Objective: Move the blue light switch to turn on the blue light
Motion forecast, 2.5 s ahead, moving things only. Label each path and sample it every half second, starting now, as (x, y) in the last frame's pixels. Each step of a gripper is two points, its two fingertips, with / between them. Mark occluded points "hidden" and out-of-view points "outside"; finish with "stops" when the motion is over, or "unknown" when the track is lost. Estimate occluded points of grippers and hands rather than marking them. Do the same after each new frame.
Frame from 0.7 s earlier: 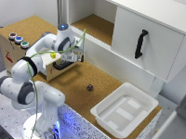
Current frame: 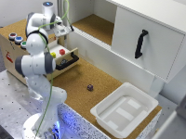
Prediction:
white robot gripper: (46, 44)/(48, 45) (35, 37)/(36, 37) (23, 35)/(24, 36) (16, 36)/(17, 36) (17, 37)/(19, 37) (19, 38)/(20, 38)

